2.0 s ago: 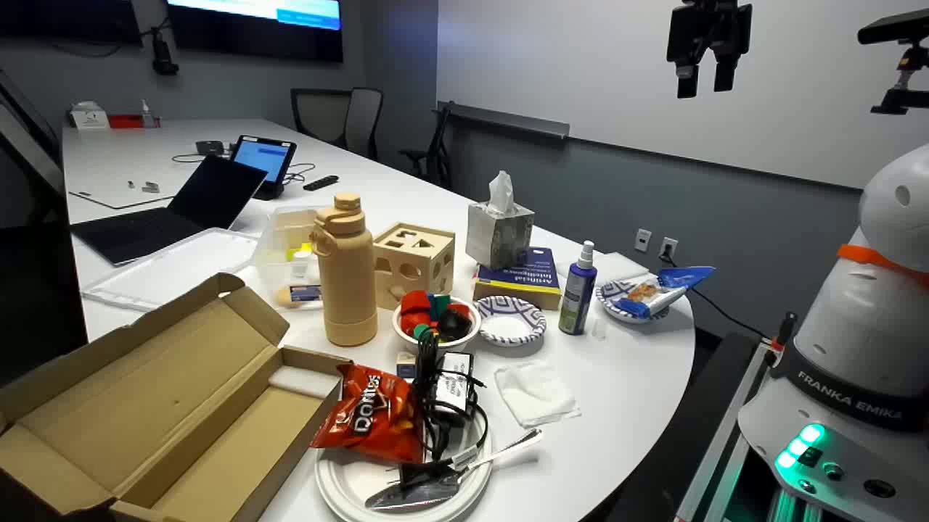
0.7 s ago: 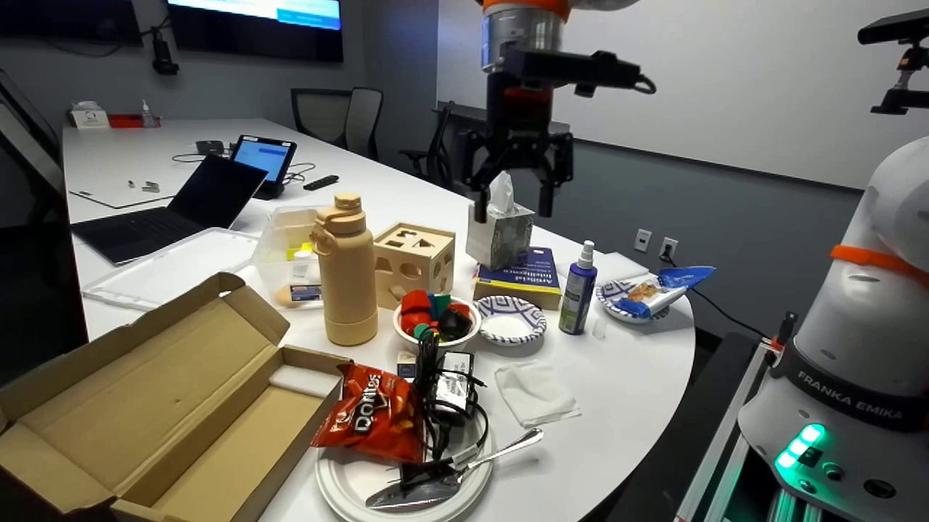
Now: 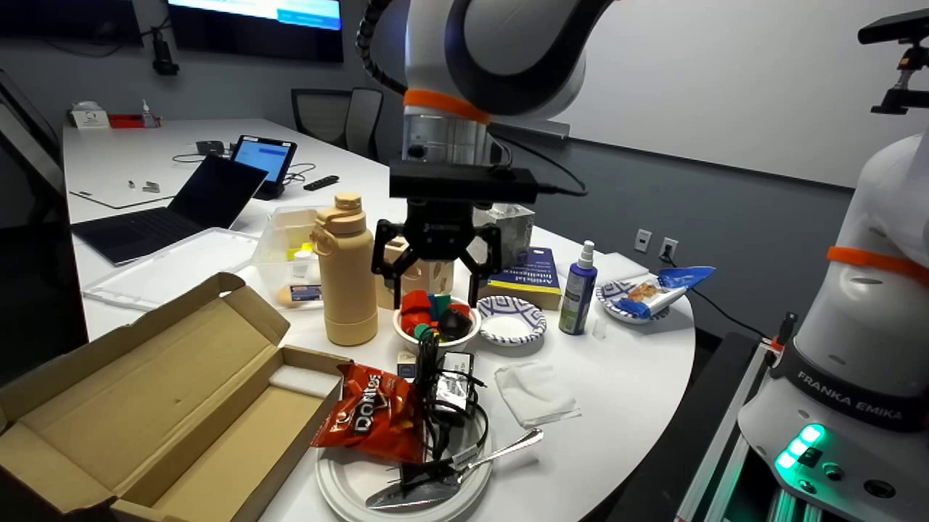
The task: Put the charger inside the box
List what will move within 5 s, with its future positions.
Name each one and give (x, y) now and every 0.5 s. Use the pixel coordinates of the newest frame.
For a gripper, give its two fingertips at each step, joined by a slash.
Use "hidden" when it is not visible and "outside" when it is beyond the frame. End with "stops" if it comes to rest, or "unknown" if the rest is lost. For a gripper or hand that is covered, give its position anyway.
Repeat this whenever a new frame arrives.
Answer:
black charger with cable: (444, 406) (444, 406) (444, 406) (444, 406) (442, 407) (441, 407) (441, 407) (435, 403) (417, 382) (374, 374) (331, 366)
red Doritos bag: (372, 415) (372, 415) (372, 415) (372, 415) (372, 416) (372, 415) (370, 414) (366, 420) (359, 429) (354, 441) (349, 452)
gripper: (469, 305)/(401, 307) (474, 336)/(411, 337) (477, 364)/(416, 364) (479, 383)/(420, 383) (476, 389)/(418, 392) (476, 392)/(417, 397) (469, 400)/(428, 404) (464, 397)/(423, 400) (440, 366)/(396, 367) (386, 348)/(334, 349) (328, 321)/(269, 323)

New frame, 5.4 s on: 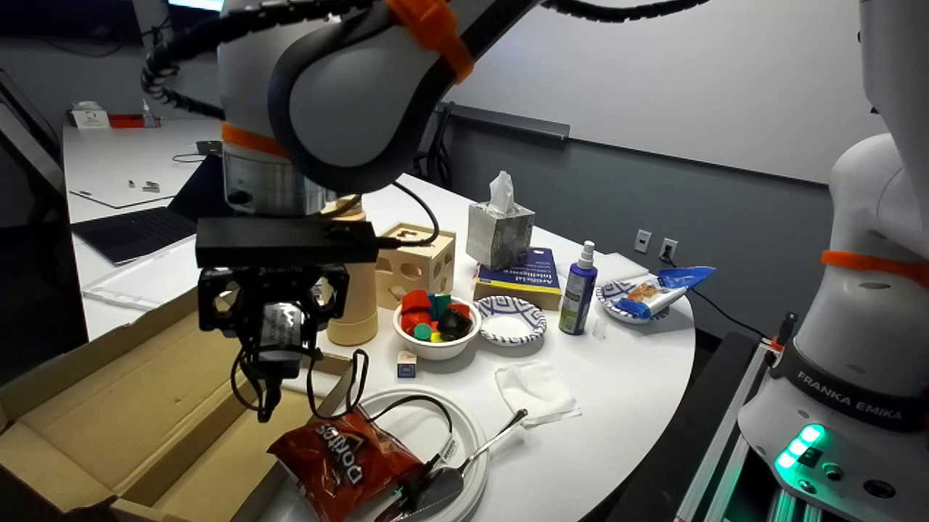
black charger with cable: (296, 360) (279, 388) (264, 415) (265, 428) (265, 442) (264, 445) stops
red Doritos bag: (345, 461) (347, 461) (350, 462) (362, 465) (374, 469) stops
gripper: (309, 345)/(252, 353) (291, 386)/(234, 398) (285, 410)/(228, 419) (278, 424)/(224, 429) (292, 442)/(242, 444) (288, 445)/(238, 447) (283, 433)/(213, 429) (257, 412)/(185, 402) (325, 370)/(251, 379) (395, 347)/(332, 367) (407, 364)/(370, 380)

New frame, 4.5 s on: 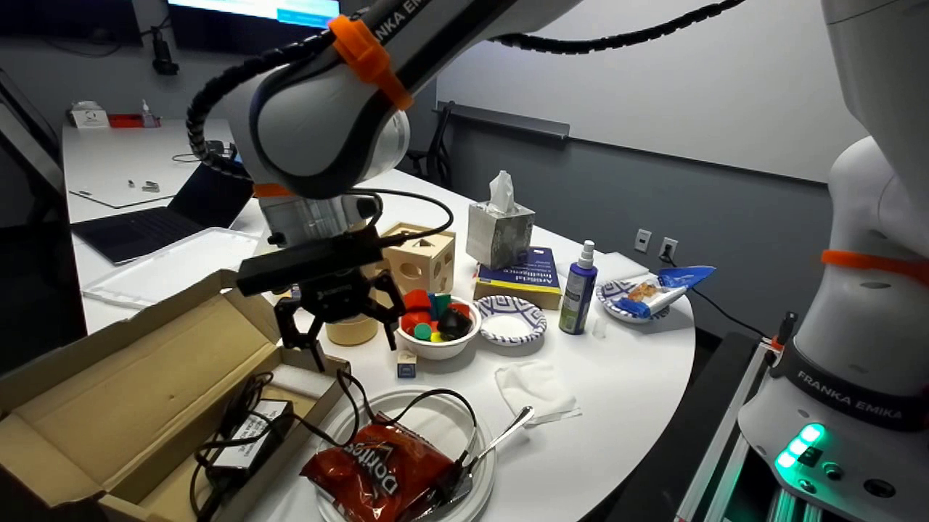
red Doritos bag: (377, 470) (377, 470) (377, 470) (376, 468) (372, 467) (366, 465) (361, 463) stops
silver cake server: (453, 476) (453, 476) (453, 476) (453, 476) (451, 474) (441, 464) (433, 458) stops
gripper: (392, 346)/(328, 366) (408, 363)/(369, 380) (388, 375)/(384, 376) (376, 366)/(372, 367) (340, 334)/(336, 336) (308, 300)/(304, 302) (269, 309)/(265, 310) (253, 349)/(249, 350) (254, 380)/(234, 387) (278, 351)/(215, 371) (336, 308)/(269, 332)

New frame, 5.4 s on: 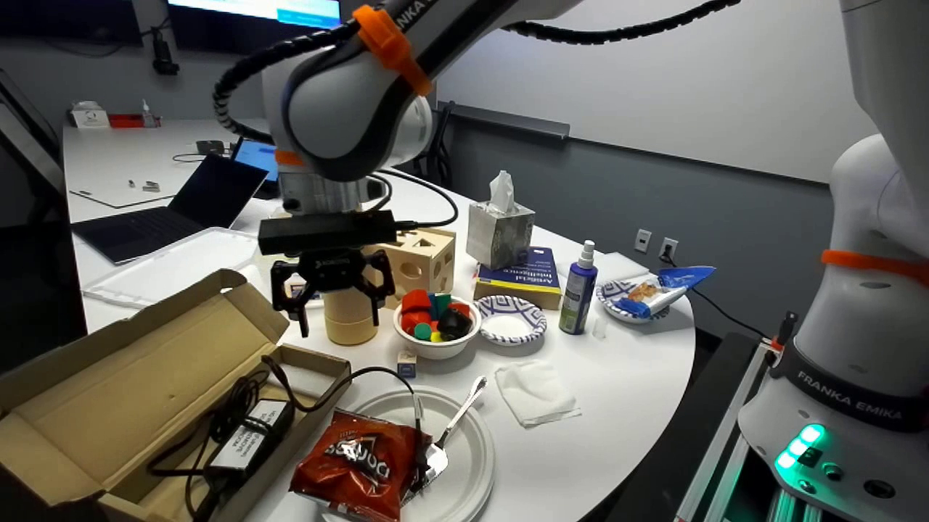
gripper: (374, 322)/(310, 334) (441, 354)/(379, 358) (477, 383)/(411, 385) (470, 389)/(407, 392) (456, 404)/(394, 410) (434, 424)/(401, 428) (417, 422)/(413, 423) (389, 395)/(385, 395) (325, 378)/(321, 378) (290, 397)/(286, 397) (286, 395)/(282, 395)

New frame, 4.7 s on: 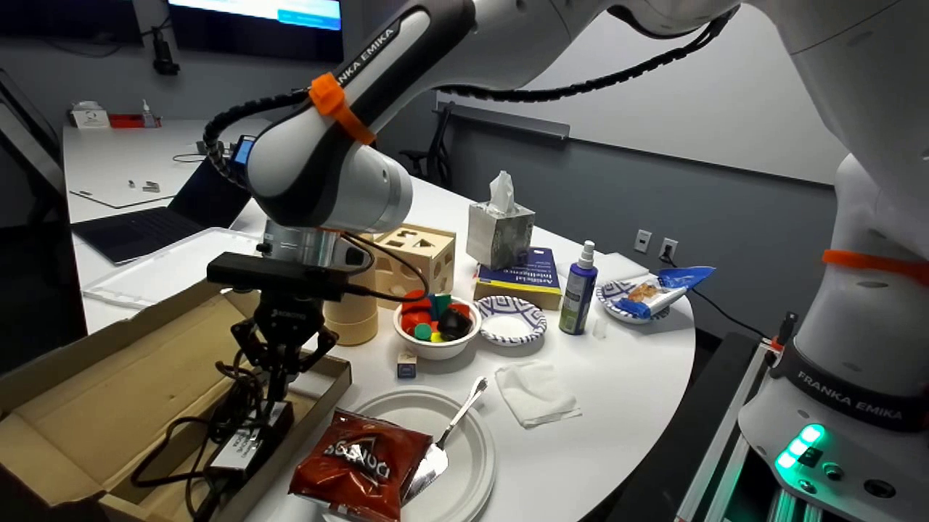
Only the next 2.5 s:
gripper: (282, 398)/(278, 398) (296, 392)/(293, 392) (320, 391)/(305, 391) (319, 381)/(265, 384) (324, 327)/(253, 332) unknown

